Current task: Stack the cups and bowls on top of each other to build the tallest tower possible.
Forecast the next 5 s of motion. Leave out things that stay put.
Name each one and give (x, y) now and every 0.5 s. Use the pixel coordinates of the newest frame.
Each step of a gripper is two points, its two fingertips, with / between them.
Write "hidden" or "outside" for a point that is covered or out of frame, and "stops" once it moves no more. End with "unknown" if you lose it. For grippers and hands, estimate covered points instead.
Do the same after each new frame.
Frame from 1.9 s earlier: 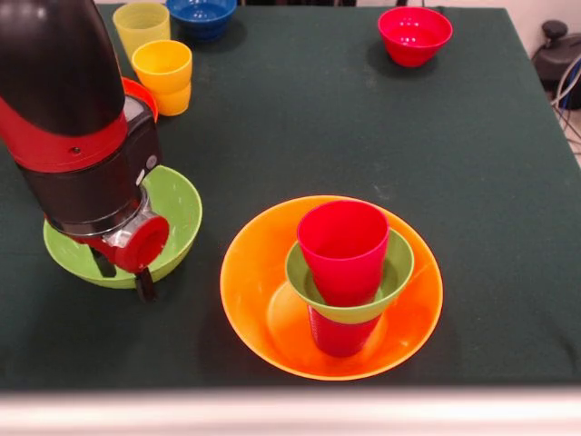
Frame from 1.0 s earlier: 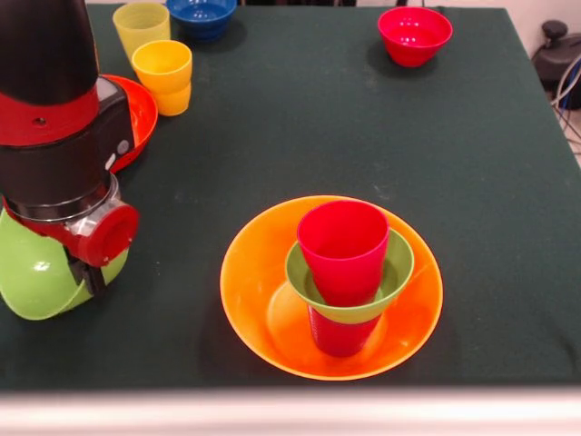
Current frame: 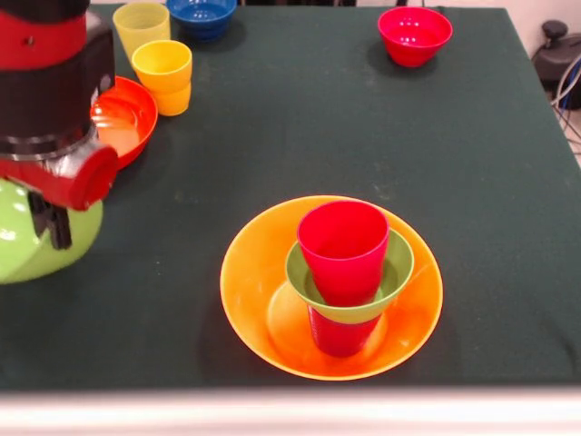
large green bowl: (32, 221) (0, 172) (0, 143) (17, 128) (76, 136) (159, 151) (219, 144) (177, 98) (123, 89) (209, 108) (261, 135)
gripper: (60, 245)/(60, 245) (23, 190)/(23, 190) (10, 150)/(10, 150) (73, 149)/(73, 149) (157, 156)/(157, 156) (256, 167)/(256, 167) (336, 156)/(336, 156) (307, 109)/(307, 109) (247, 89)/(247, 89) (319, 97)/(319, 97) (365, 126)/(365, 126)

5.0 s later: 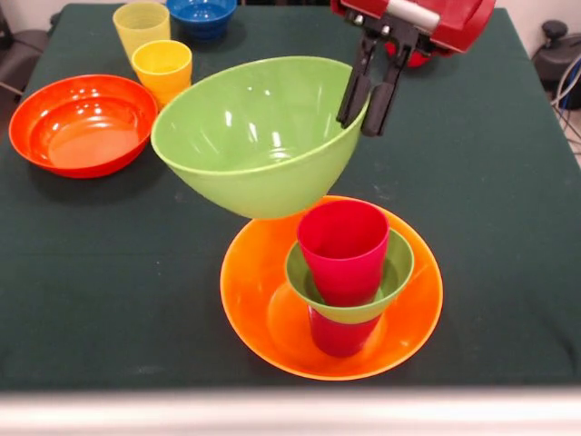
large green bowl: (261, 135) (257, 156) (263, 170) (267, 171) (287, 171) (308, 158) (317, 151) (327, 152) (334, 155) (330, 163) (320, 163)
gripper: (363, 131)/(363, 131) (348, 159)/(348, 159) (360, 179)/(360, 179) (364, 180)/(364, 180) (375, 173)/(375, 173) (405, 146)/(405, 146) (413, 140)/(413, 140) (424, 140)/(424, 140) (431, 143)/(431, 143) (424, 159)/(424, 159) (412, 164)/(412, 164)

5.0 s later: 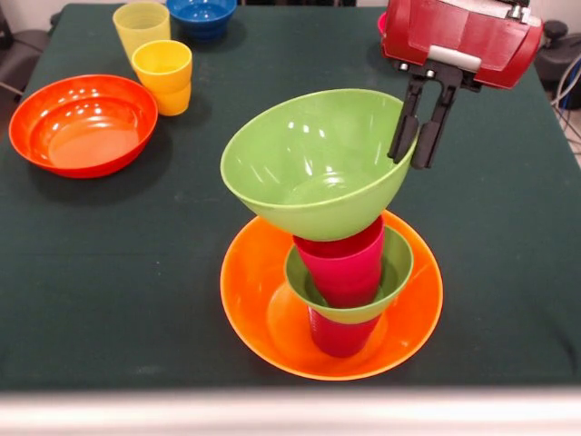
large green bowl: (320, 163) (322, 164) (324, 165) (322, 161) (305, 142) (281, 152) (275, 157) stops
gripper: (413, 164)/(413, 164) (415, 164)/(415, 164) (415, 164)/(415, 164) (420, 165)/(411, 162) (454, 171)/(397, 155) (463, 170)/(405, 154) (463, 170)/(405, 153) (471, 171)/(410, 154) (469, 167)/(408, 150) (380, 132)/(322, 116) (285, 132)/(241, 119)

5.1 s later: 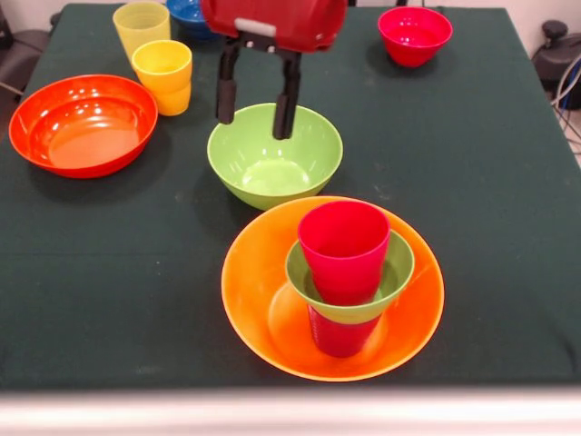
gripper: (272, 136)/(232, 123) (310, 128)/(275, 116) (339, 122)/(306, 109) (300, 85)/(271, 71) (231, 28)/(206, 14) (323, 21)/(292, 13) outside outside (421, 13)/(392, 9) (395, 21)/(369, 14) (369, 20)/(367, 19)

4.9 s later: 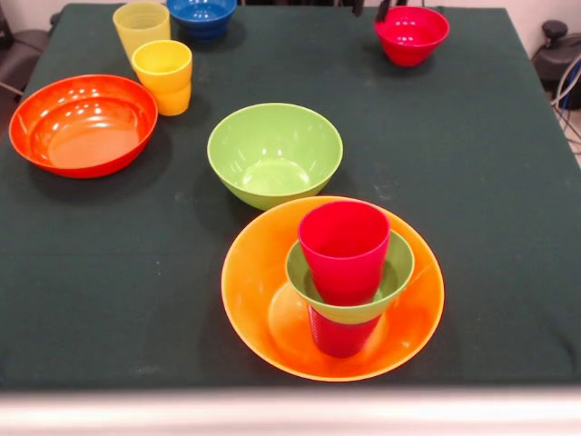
small red bowl: (411, 35) (397, 34) (393, 32) (392, 32) (392, 32) (389, 33) (394, 33) (404, 37) (396, 25) (380, 8) (383, 35)
gripper: (379, 22)/(360, 16) (364, 19)/(364, 19) (359, 19)/(358, 19) (368, 24)/(343, 14) (366, 31)/(342, 22) (373, 41)/(349, 32) (379, 42)/(364, 37) (374, 37)/(374, 37) (371, 9)/(371, 9) outside outside

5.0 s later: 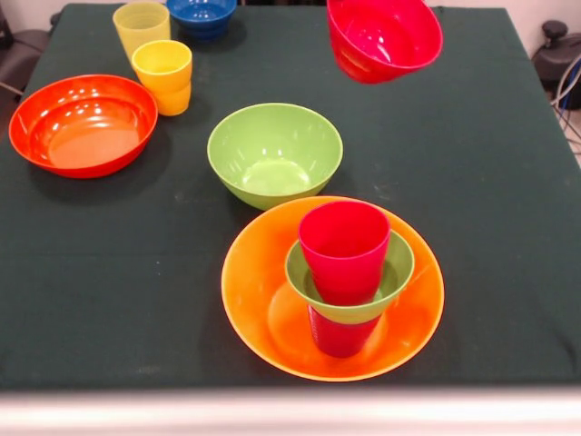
small red bowl: (383, 35) (390, 45) (385, 82) (385, 132) (416, 138) (433, 106) (426, 84) (399, 92) (380, 107) (364, 130) (346, 157)
gripper: outside outside (314, 18)/(314, 18) (299, 119)/(299, 119) (349, 135)/(349, 135) (370, 100)/(370, 100) (352, 66)/(352, 66) (323, 76)/(323, 76) (305, 92)/(305, 92) (294, 117)/(294, 117) (270, 149)/(270, 149)

